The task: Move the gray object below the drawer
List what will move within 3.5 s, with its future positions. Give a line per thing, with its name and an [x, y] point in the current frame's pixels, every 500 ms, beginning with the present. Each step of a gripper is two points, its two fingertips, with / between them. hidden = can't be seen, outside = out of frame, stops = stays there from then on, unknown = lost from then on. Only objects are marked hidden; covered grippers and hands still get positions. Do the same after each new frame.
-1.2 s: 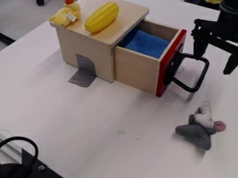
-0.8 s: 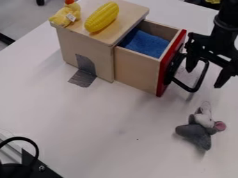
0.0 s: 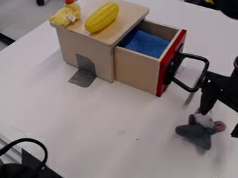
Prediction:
gray plush mouse: [201, 128] [196, 132] [196, 133] [192, 130] [185, 122] [144, 114] [109, 104] [91, 105]
black robot gripper: [203, 114]/[233, 136] [186, 127]/[214, 149] [178, 137]/[203, 157] [170, 139]/[192, 155] [162, 134]/[180, 146] [124, 129]/[141, 137] [92, 119]/[106, 126] [75, 120]/[91, 127]

